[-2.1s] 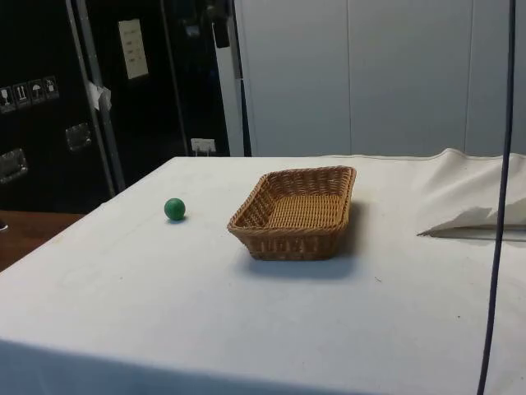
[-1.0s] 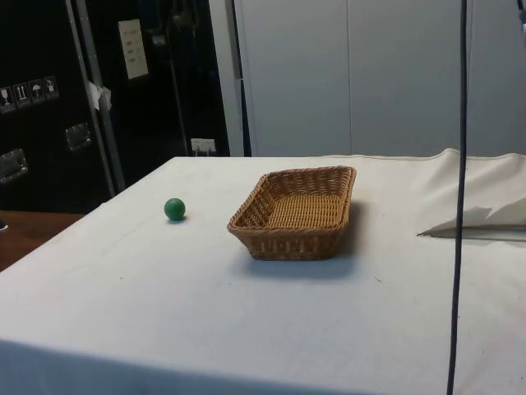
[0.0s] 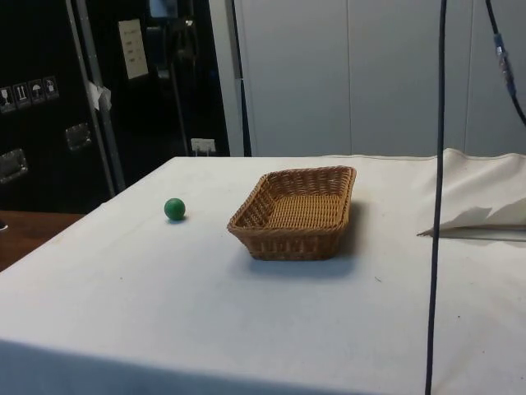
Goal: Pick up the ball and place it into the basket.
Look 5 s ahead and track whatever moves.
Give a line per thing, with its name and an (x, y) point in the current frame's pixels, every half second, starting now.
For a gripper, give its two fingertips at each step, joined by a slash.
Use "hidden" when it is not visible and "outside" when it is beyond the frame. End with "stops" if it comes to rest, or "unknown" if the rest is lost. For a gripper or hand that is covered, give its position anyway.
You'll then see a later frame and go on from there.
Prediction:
green ball: (174, 209) (174, 209) (174, 209) (174, 209) (174, 209) (174, 209) (174, 210) (172, 211) (173, 202) (181, 175) (193, 152)
black two-finger gripper: (165, 91)/(190, 81) (165, 118)/(189, 107) (164, 143)/(188, 130) (163, 167)/(186, 153) (163, 190)/(184, 175) (161, 209)/(182, 193) (161, 218)/(179, 203) (164, 217)/(177, 206) (166, 208)/(177, 197) (174, 181)/(186, 171) (186, 157)/(198, 147)

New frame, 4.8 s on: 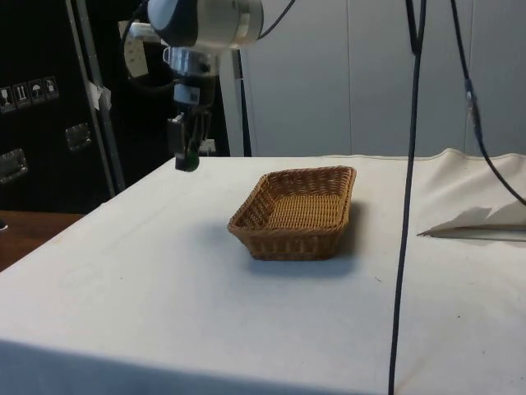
green ball: (188, 161) (201, 138) (215, 121) (239, 119) (265, 128) (293, 149) (304, 172) (309, 195) (311, 204) (324, 205) (327, 205)
black two-finger gripper: (181, 166)/(192, 156) (194, 143)/(206, 134) (209, 124)/(219, 117) (233, 122)/(242, 115) (261, 132)/(268, 123) (289, 154)/(295, 144) (301, 178)/(305, 166) (305, 201)/(309, 189) (304, 208)/(310, 195) (302, 207)/(310, 192) (292, 195)/(303, 181)

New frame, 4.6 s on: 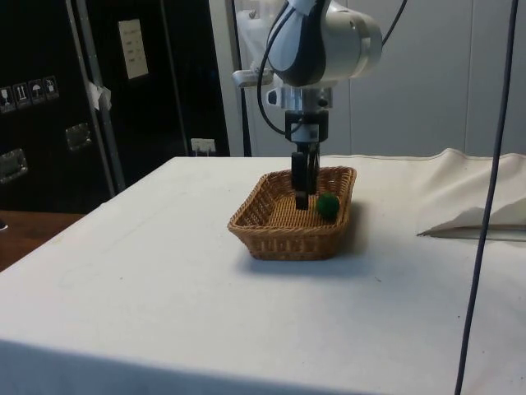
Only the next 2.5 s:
black two-finger gripper: (302, 207)/(311, 191) (290, 193)/(301, 178) (279, 179)/(290, 166) (267, 165)/(280, 153) (247, 157)/(260, 144) (229, 153)/(244, 138)

